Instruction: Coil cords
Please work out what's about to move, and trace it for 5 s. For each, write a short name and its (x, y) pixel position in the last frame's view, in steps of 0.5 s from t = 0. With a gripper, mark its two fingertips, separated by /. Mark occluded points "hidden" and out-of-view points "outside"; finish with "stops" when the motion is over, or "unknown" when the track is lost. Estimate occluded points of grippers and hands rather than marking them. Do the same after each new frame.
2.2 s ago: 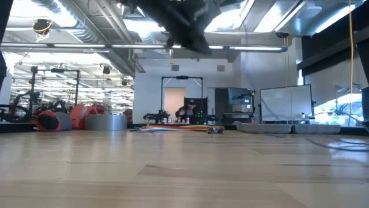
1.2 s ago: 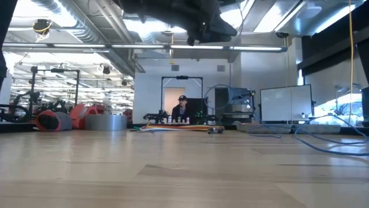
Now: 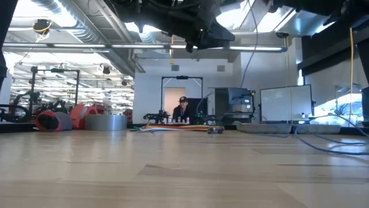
blue cable: (294, 127) (284, 127) (280, 126) (278, 127) (275, 128) (257, 124) (245, 120) (246, 119) (247, 117) (253, 120) (260, 123)
black tape roll: (228, 0) (230, 1) (231, 1) (229, 7) (228, 12) (224, 29) (217, 39) (214, 37) (215, 31) hidden hidden
robot's left gripper: (230, 43)/(234, 38) (243, 34)/(247, 27) (251, 30)/(255, 22) (256, 34)/(258, 32) (218, 54)/(218, 54) (196, 28)/(196, 28) (217, 24)/(218, 23) (228, 23)/(228, 22) (231, 13)/(232, 13) (239, 32)/(240, 31) (228, 64)/(229, 64)
robot's right gripper: outside outside outside outside outside (234, 24)/(234, 24) (224, 38)/(224, 38) (224, 36)/(224, 36) (225, 33)/(225, 33) (224, 27)/(224, 27) outside

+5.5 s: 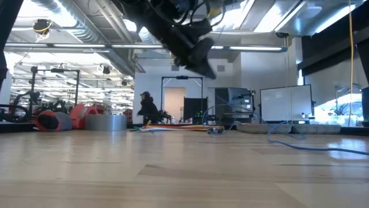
blue cable: (266, 126) (262, 133) (245, 131) (227, 123) (228, 122) (240, 133) (233, 130) (229, 129) (232, 131) (231, 131) (229, 126)
black tape roll: hidden hidden hidden hidden hidden (220, 15) (219, 15) (220, 15) (219, 16) (225, 19) (225, 40)
robot's left gripper: (213, 78)/(213, 78) (198, 106)/(198, 106) (190, 97)/(193, 98) (215, 42)/(219, 40) (230, 43)/(235, 42) (202, 63)/(205, 62) (236, 60)/(241, 58) (236, 63)/(239, 63) (225, 76)/(225, 76) (193, 76)/(193, 76) (190, 36)/(190, 36)
robot's right gripper: outside outside outside outside (233, 2)/(233, 2) (229, 20)/(229, 20) (228, 19)/(228, 19) (228, 20)/(228, 20) (227, 15)/(227, 15) (238, 18)/(238, 18) (236, 36)/(236, 36)

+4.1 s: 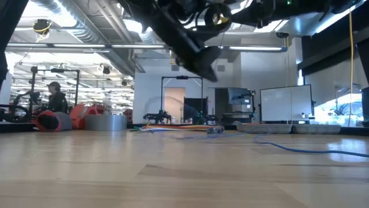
blue cable: (239, 133) (229, 131) (229, 125) (234, 124) (239, 119) (248, 113) (250, 112) (252, 111) (242, 118) (241, 116) (242, 113)
black tape roll: (218, 18) (227, 20) (224, 44) (211, 39) (208, 18) (212, 7) hidden hidden hidden hidden hidden
robot's left gripper: (214, 81)/(214, 81) (192, 72)/(192, 72) (196, 29)/(197, 29) (221, 35)/(221, 35) (225, 40)/(225, 40) (231, 17)/(231, 17) (219, 31)/(220, 31) (218, 35)/(218, 35) (212, 50)/(212, 50) (212, 51)/(212, 51) (194, 69)/(197, 71)
robot's right gripper: (229, 18)/(229, 18) (238, 18)/(238, 18) (233, 43)/(233, 43) (219, 42)/(219, 42) (214, 18)/(214, 18) (213, 12)/(213, 12) (216, 6)/(216, 6) outside outside outside outside

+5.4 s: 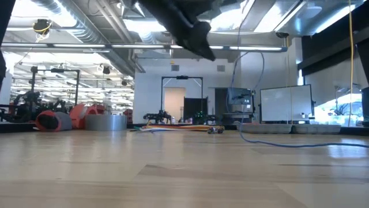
blue cable: (253, 110) (251, 110) (251, 113) (251, 116) (250, 120) (253, 131) (253, 128) (253, 127) (252, 128) (249, 132) (250, 135)
robot's left gripper: (211, 57)/(214, 60) (242, 50)/(245, 56) (244, 52)/(247, 59) (238, 64)/(241, 70) (241, 73)/(241, 73) (199, 131)/(199, 131) (183, 154)/(183, 154) (185, 154)/(185, 154) (190, 149)/(190, 151) (189, 101)/(188, 105) (174, 93)/(173, 96)

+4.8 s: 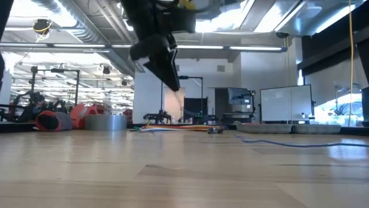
blue cable: (248, 134) (250, 136) (241, 136) (230, 134) (228, 133) (226, 133) (223, 132) stops
black tape roll: hidden hidden hidden hidden hidden hidden (218, 1) (215, 19) hidden hidden hidden
robot's left gripper: (176, 89)/(175, 92) (165, 97)/(164, 100) (173, 60)/(175, 62) (183, 41)/(187, 40) (185, 38)/(190, 35) (178, 46)/(183, 42) (184, 52)/(189, 49) (184, 52)/(189, 49) (185, 54)/(189, 51) (189, 50)/(192, 47) (189, 52)/(193, 49)
robot's right gripper: outside outside outside outside outside outside outside (223, 23)/(223, 23) (226, 40)/(226, 40) (229, 2)/(229, 2) outside

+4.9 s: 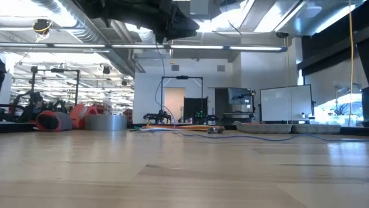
blue cable: (224, 131) (213, 132) (218, 132) (217, 132) (217, 132) (217, 133) (218, 133) stops
black tape roll: hidden hidden (230, 8) (228, 24) (229, 41) (232, 58) (234, 47) (238, 21) (239, 27) (236, 23) hidden
robot's left gripper: (196, 35)/(199, 30) (155, 89)/(160, 87) (183, 62)/(184, 58) (153, 92)/(158, 89) (178, 64)/(178, 56) (165, 78)/(170, 74) (125, 101)/(131, 95) (128, 59)/(125, 44) outside outside outside
robot's right gripper: outside outside (240, 10)/(240, 10) (237, 29)/(237, 29) (233, 35)/(233, 35) (229, 42)/(229, 42) (240, 48)/(240, 48) (249, 15)/(249, 15) (250, 32)/(250, 32) outside outside

